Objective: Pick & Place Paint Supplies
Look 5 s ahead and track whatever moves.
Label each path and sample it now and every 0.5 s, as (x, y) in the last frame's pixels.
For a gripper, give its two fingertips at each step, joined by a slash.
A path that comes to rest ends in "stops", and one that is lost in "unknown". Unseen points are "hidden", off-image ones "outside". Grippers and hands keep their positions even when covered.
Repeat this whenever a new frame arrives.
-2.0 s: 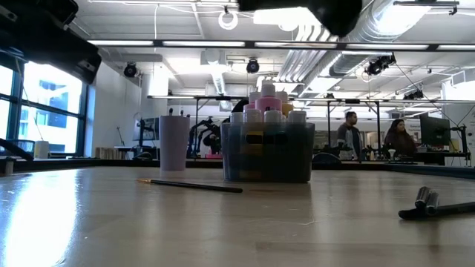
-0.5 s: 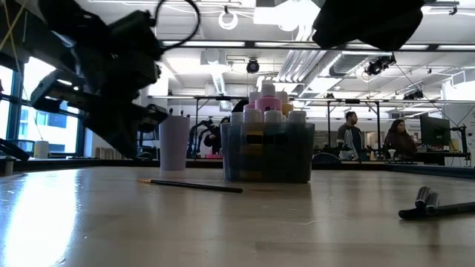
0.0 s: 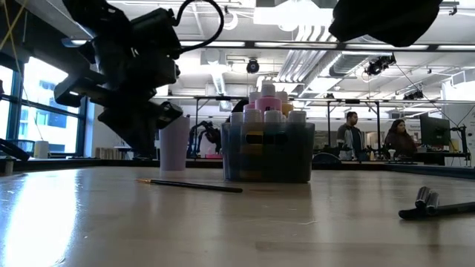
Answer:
thin black paintbrush with gold tip: (190, 185) (190, 185) (190, 185) (190, 185) (197, 184) (200, 148) (202, 105) (210, 71) (213, 63) stops
robot's left gripper: (149, 155)/(145, 155) (145, 167)/(134, 166) (140, 181)/(129, 181) (139, 183)/(127, 185) (121, 202)/(120, 202) (112, 175)/(112, 175) (132, 124)/(132, 124) (144, 82)/(144, 82) stops
robot's right gripper: (331, 21)/(328, 35) (331, 21)/(328, 35) (329, 23)/(326, 36) (325, 24)/(323, 36) (325, 23)/(322, 36) (322, 16)/(319, 30) outside (232, 3)/(238, 12) (220, 53)/(225, 54) (227, 81)/(231, 79) (228, 79)/(229, 79)

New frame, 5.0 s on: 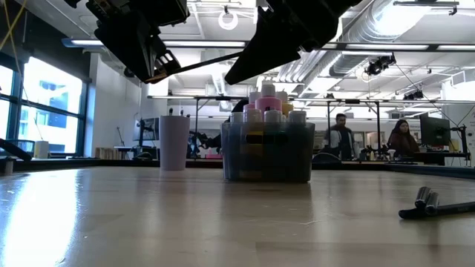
thin black paintbrush with gold tip: (212, 62) (212, 62) (260, 174) (251, 181) (242, 188) (235, 194) (235, 194) (235, 194) (238, 195) (241, 194) (248, 193)
translucent basket of paint bottles: (268, 144) (268, 144) (268, 144) (268, 144) (268, 144) (268, 144) (265, 144) (260, 144) (255, 144) stops
robot's left gripper: (145, 81)/(145, 81) (146, 81)/(146, 81) (155, 87)/(144, 79) (136, 85)/(132, 81) (143, 79)/(142, 78) stops
robot's right gripper: (228, 79)/(229, 79) (228, 80)/(228, 80) (229, 80)/(229, 80) (261, 116)/(261, 116) (308, 149)/(308, 149) (330, 180)/(323, 178) (307, 178)/(302, 176) (309, 196)/(304, 193) (318, 208)/(312, 204) (341, 216)/(333, 213) (349, 218)/(348, 217)

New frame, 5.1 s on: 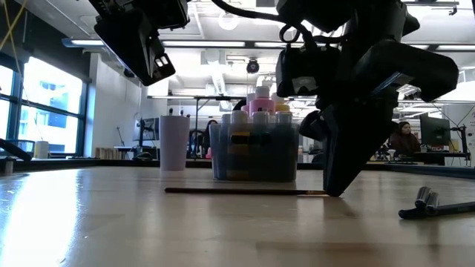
thin black paintbrush with gold tip: (250, 192) (263, 159) (270, 103) (247, 27) (237, 37) (236, 24) (236, 22) (236, 22) (236, 23) (243, 14) (252, 3)
robot's left gripper: (144, 80)/(144, 79) (144, 80)/(143, 80) (158, 29)/(158, 28) outside outside (189, 33)/outside (195, 25)/outside (182, 13)/outside (186, 11)/outside outside outside
robot's right gripper: (349, 218)/(349, 218) (346, 159)/(346, 160) (347, 123)/(347, 123) (308, 49)/(308, 49) (298, 65)/(298, 65) (294, 48)/(294, 48) (294, 52)/(294, 52) (294, 52)/(294, 52) (294, 52)/(294, 52) (294, 51)/(294, 51) (302, 16)/(302, 16)

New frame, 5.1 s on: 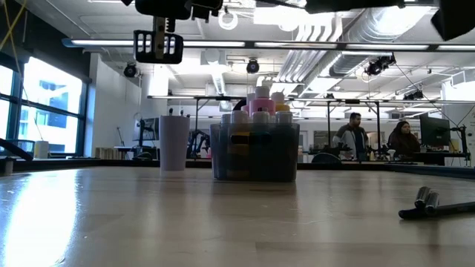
thin black paintbrush with gold tip: (254, 1) (256, 15) hidden hidden hidden hidden hidden hidden hidden (295, 1) (292, 1)
robot's left gripper: outside (203, 8)/(203, 7) outside outside outside outside outside outside outside outside outside
robot's right gripper: (307, 7)/(307, 6) outside outside outside outside outside outside outside outside outside outside

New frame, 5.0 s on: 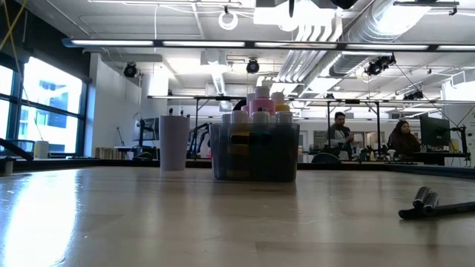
thin black paintbrush with gold tip: (292, 1) (292, 2) (294, 2) (295, 3) (295, 4) (294, 6) (256, 9) (219, 12) (193, 28) (187, 65) (181, 101)
glossy black paintbrush: (421, 197) (421, 197) (421, 197) (421, 197) (421, 197) (421, 197) (413, 196) (404, 196) (399, 196) stops
glossy black paintbrush: (430, 203) (430, 203) (430, 203) (430, 203) (430, 203) (430, 203) (418, 204) (405, 204) (397, 205) stops
robot's left gripper: outside outside outside outside outside outside outside outside (179, 15)/(179, 15) (173, 60)/(173, 60) (178, 92)/(178, 92)

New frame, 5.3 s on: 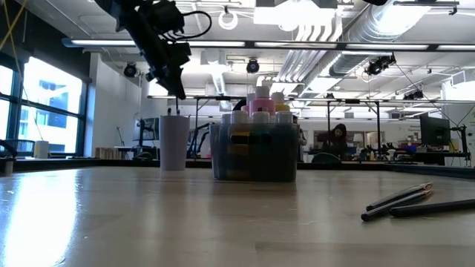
thin black paintbrush with gold tip: (177, 123) (177, 134) stops
robot's left gripper: (182, 98)/(183, 98) (181, 97)/(187, 96) (175, 65)/(184, 61) (162, 42)/(169, 34) (149, 29)/(147, 14) outside outside outside stops
robot's right gripper: outside outside outside outside outside (429, 66)/(411, 77) (447, 173)/(429, 169) (424, 175)/(416, 174) (446, 199)/(437, 196) (445, 200)/(435, 197) (423, 194)/(415, 192)

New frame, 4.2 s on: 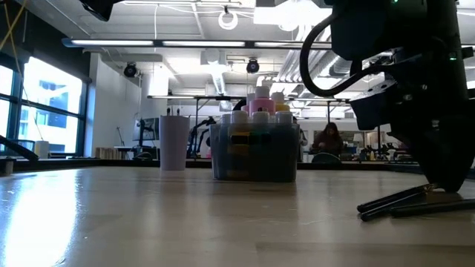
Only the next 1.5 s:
glossy black paintbrush: (398, 197) (394, 198) (390, 199) (388, 200)
robot's right gripper: (446, 199)/(437, 196) (438, 198)/(430, 196) (424, 191)/(416, 188) (396, 148)/(390, 147)

